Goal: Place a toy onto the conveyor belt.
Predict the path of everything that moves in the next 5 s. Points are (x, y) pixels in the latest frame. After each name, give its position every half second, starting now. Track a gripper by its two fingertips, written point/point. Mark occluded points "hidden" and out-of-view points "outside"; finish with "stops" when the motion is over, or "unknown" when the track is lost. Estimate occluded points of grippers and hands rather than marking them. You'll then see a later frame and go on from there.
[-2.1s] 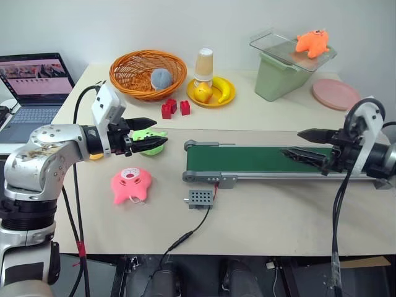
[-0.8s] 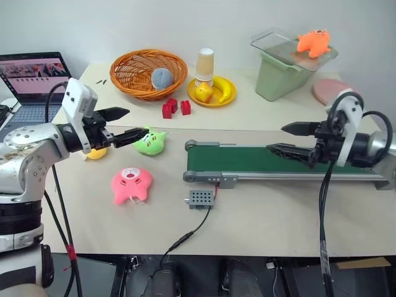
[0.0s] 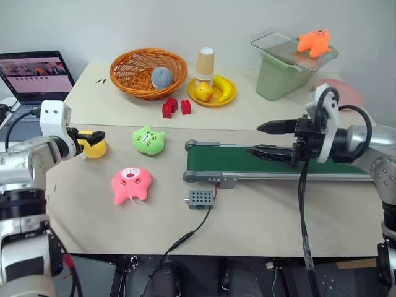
yellow plush toy: (88, 144) (91, 144) (94, 142) (117, 122) (176, 77) (199, 97) (207, 104) (207, 111) (211, 110) (222, 109) (222, 125)
pink plush toy: (131, 185) (131, 185) (131, 185) (131, 185) (129, 185) (135, 186) (136, 186) (134, 184) (130, 184) (110, 180) (100, 179)
left gripper: (99, 137)/(105, 134) (88, 133)/(94, 125) (94, 139)/(99, 132) (120, 119)/(124, 111) (179, 71)/(183, 62) (202, 90)/(206, 82) (209, 96)/(213, 89) (208, 104)/(212, 96) (202, 103)/(209, 87) (181, 89)/(188, 84) (180, 96)/(195, 101)
right gripper: (256, 129)/(246, 149) (256, 130)/(244, 151) (259, 128)/(245, 149) (256, 128)/(242, 144) (246, 131)/(231, 136) (218, 126)/(210, 118) (215, 126)/(209, 114) (218, 124)/(217, 119) (222, 122)/(220, 117) (234, 119)/(232, 116) (237, 130)/(233, 132)

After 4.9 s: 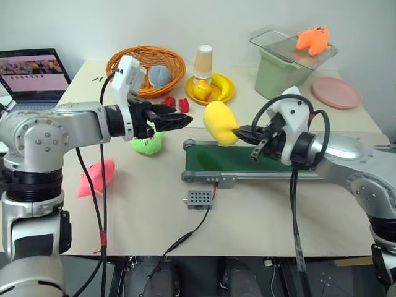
yellow plush toy: (221, 123) (226, 132) (238, 132) (236, 139) (232, 150) (242, 143) (276, 142) (315, 146) (337, 147) hidden hidden
pink plush toy: (97, 178) (113, 186) (111, 187) (110, 187) (110, 187) (110, 187) (110, 187) (110, 187) (111, 187) (113, 187) (115, 186)
left gripper: (176, 110)/(193, 119) (193, 41)/(200, 32) (168, 97)/(175, 114) (162, 130)/(166, 158) (168, 131)/(171, 160) (171, 139)/(173, 168) (174, 141)/(175, 170) (137, 120)/(146, 143) (113, 127)/(124, 144) (116, 152)/(125, 161) (119, 177)/(125, 177)
right gripper: (236, 129)/(232, 131) (241, 135)/(238, 139) (253, 135)/(251, 139) (252, 142)/(250, 147) (243, 162)/(241, 166) (242, 152)/(238, 174) (254, 131)/(244, 164) (258, 117)/(244, 141) (259, 114)/(244, 134) (263, 112)/(249, 133) (267, 110)/(254, 132)

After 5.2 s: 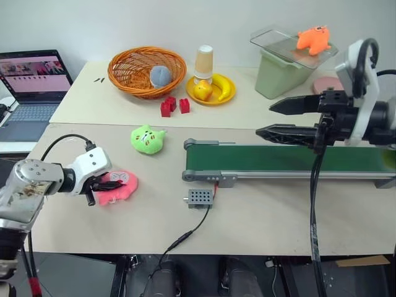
pink plush toy: (116, 186) (156, 154) (205, 132) (215, 140) (227, 146) (242, 151) (280, 153) (317, 154) (353, 154) (385, 154) hidden
green plush toy: (148, 140) (148, 140) (148, 140) (148, 140) (148, 140) (148, 140) (148, 140) (147, 140) (147, 140) (141, 134) (187, 122)
left gripper: (121, 187)/(126, 183) (159, 155)/(165, 151) (208, 133)/(214, 131) (211, 133)/(217, 139) (205, 127)/(213, 143) (200, 113)/(210, 139) (165, 121)/(178, 130) (148, 132)/(160, 138) (147, 140)/(153, 145) (140, 135)/(144, 138) (182, 121)/(187, 126)
right gripper: (269, 109)/(256, 132) (269, 110)/(255, 133) (272, 112)/(255, 136) (279, 111)/(260, 136) (280, 111)/(260, 135) (279, 110)/(260, 134) (271, 111)/(254, 135) (268, 118)/(253, 143) (268, 125)/(255, 149) stops

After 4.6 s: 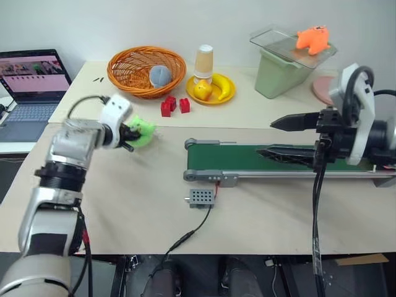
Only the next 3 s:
green plush toy: (139, 132) (199, 119) (218, 149) (226, 151) (269, 153) (312, 155) (353, 157)
left gripper: (137, 132)/(141, 135) (194, 118)/(198, 124) (213, 144)/(217, 151) (218, 140)/(220, 167) (203, 131)/(208, 158) (188, 122)/(197, 148) (176, 111)/(188, 138)
right gripper: (270, 126)/(256, 150) (268, 124)/(254, 148) (271, 126)/(254, 152) (275, 126)/(257, 152) (286, 122)/(269, 146) (297, 118)/(280, 141) (306, 115)/(290, 135)

